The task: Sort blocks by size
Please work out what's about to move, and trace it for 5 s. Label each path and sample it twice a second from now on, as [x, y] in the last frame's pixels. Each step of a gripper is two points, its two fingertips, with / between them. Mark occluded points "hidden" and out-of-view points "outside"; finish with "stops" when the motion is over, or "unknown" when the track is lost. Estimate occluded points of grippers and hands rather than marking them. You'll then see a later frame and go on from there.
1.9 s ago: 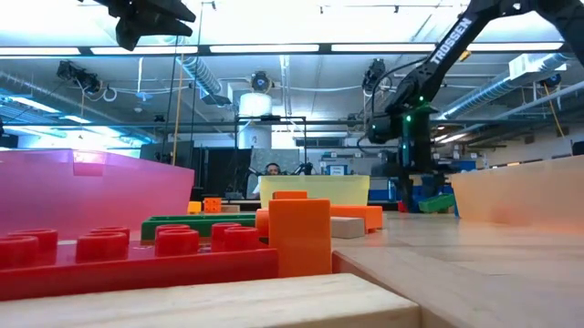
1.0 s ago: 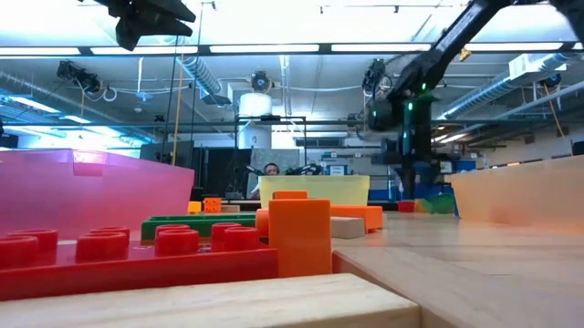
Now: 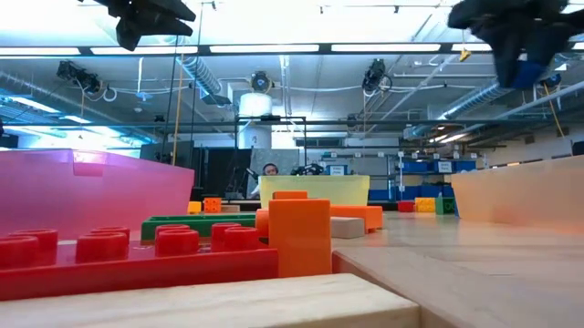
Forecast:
robot's left gripper: [193, 32]/[196, 18] [194, 29]/[195, 15] [209, 21]/[208, 6] [242, 16]/outside [151, 48]/[180, 32] outside outside outside outside outside [147, 26]/[166, 9]
robot's right gripper: [510, 90]/[531, 91] outside outside outside outside outside outside outside outside outside [576, 142]/outside

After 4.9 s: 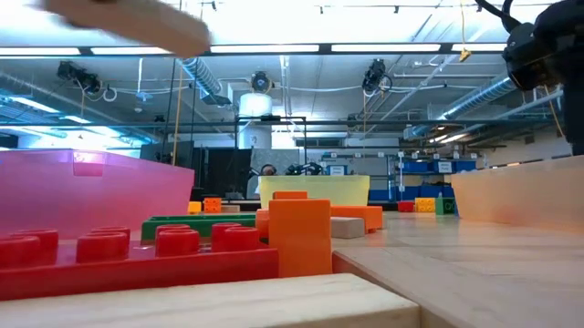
plain wooden block: [130, 18] [301, 85] [310, 116] [310, 139] hidden hidden hidden hidden hidden hidden hidden
robot's left gripper: [73, 20]/outside [283, 89]/[294, 85] [299, 122]/[306, 118] [299, 145]/[304, 142] [302, 179]/[307, 177] [298, 196]/[304, 195] [296, 192]/[305, 192] [311, 147]/[324, 142] [339, 80]/[366, 66] outside [238, 11]/outside
robot's right gripper: [579, 144]/outside [573, 140]/outside [566, 140]/outside [483, 38]/[502, 62] [463, 4]/[472, 31] [464, 4]/[471, 31] [463, 2]/[470, 30] [465, 3]/[470, 29] outside/[492, 25] outside/[494, 22] outside/[496, 22]

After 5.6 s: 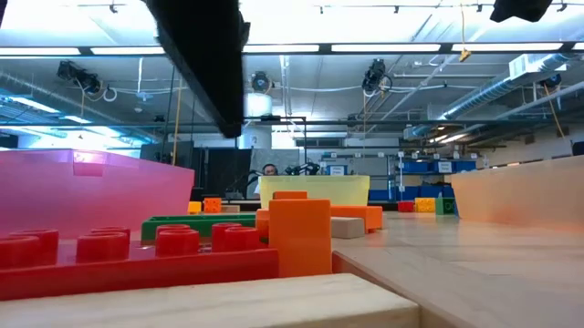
robot's left gripper: [236, 133]/[239, 121] [259, 149]/[291, 136] [59, 133]/[116, 130] outside outside outside outside outside outside outside outside
robot's right gripper: outside/[497, 22] outside/[497, 21] outside/[497, 21] outside/[495, 20] outside/[499, 19] [546, 9]/[521, 40] [544, 11]/[520, 43] [552, 8]/[526, 42] [545, 11]/[518, 43] outside/[513, 33] outside/[511, 28]

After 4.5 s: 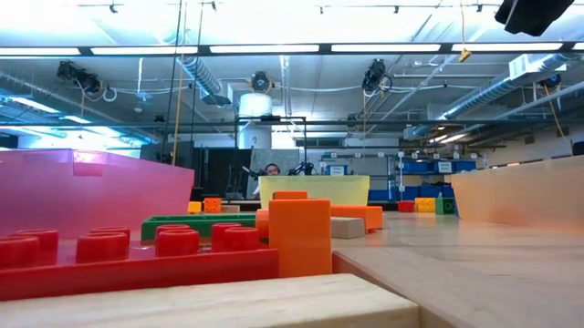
robot's left gripper: outside outside outside [236, 63]/[252, 57] [312, 119]/[320, 115] [298, 177]/[304, 175] [293, 193]/[304, 191] [304, 144]/[316, 142] [309, 115]/[319, 109] [292, 109]/[303, 102] [252, 82]/[261, 70]
robot's right gripper: outside/[513, 33] outside/[511, 28] outside/[507, 19] outside outside/[466, 22] [425, 26]/[432, 43] [417, 38]/[427, 53] [418, 37]/[428, 53] [386, 43]/[399, 53] [375, 60]/[394, 68] [388, 115]/[405, 113]

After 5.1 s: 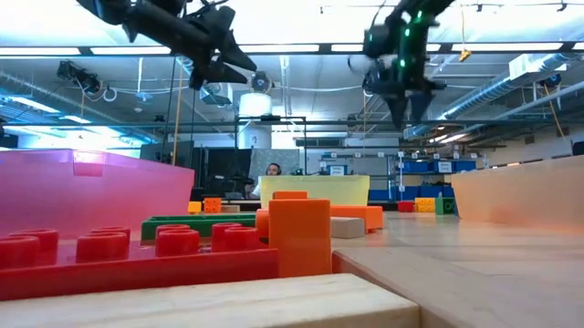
yellow toy brick: [427, 205] [427, 205] [427, 205] [428, 201] [430, 191] [415, 154] [376, 78] [338, 2] [300, 8] [292, 10] [292, 9]
robot's left gripper: [248, 81]/[257, 69] [247, 82]/[256, 70] [248, 84]/[256, 70] [247, 86]/[255, 73] [247, 86]/[255, 73] [248, 84]/[256, 70] [261, 55]/[269, 40] [265, 38]/[272, 21] [285, 37]/[290, 19] [294, 20]/outside [305, 16]/outside
robot's right gripper: [397, 128]/[414, 126] [414, 168]/[419, 165] [431, 191]/[430, 189] [434, 204]/[433, 202] [431, 205]/[431, 205] [423, 154]/[426, 153] [389, 50]/[393, 54] outside outside/[296, 7] outside/[293, 7] outside/[292, 3]

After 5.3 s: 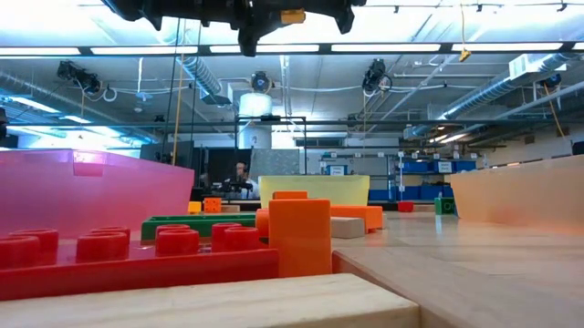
yellow toy brick: [292, 8] [291, 15] [220, 48] [115, 103] [118, 132] hidden hidden hidden hidden hidden hidden
robot's left gripper: [305, 14]/[307, 3] [302, 24]/[305, 14] [229, 64]/[233, 55] [106, 122]/[109, 119] [100, 175]/[101, 174] [93, 197]/[94, 197] [87, 198]/[89, 197] [87, 184]/[90, 178] [160, 125]/[163, 108] [182, 97]/[180, 80] [166, 78]/[157, 58]
robot's right gripper: outside/[293, 4] outside/[297, 12] [336, 29]/[339, 46] [339, 36]/[343, 52] [339, 36]/[343, 52] [339, 36]/[343, 52] [339, 36]/[343, 52] [334, 47]/[337, 65] [326, 69]/[315, 86] [281, 117]/[272, 124] [288, 185]/[277, 184]

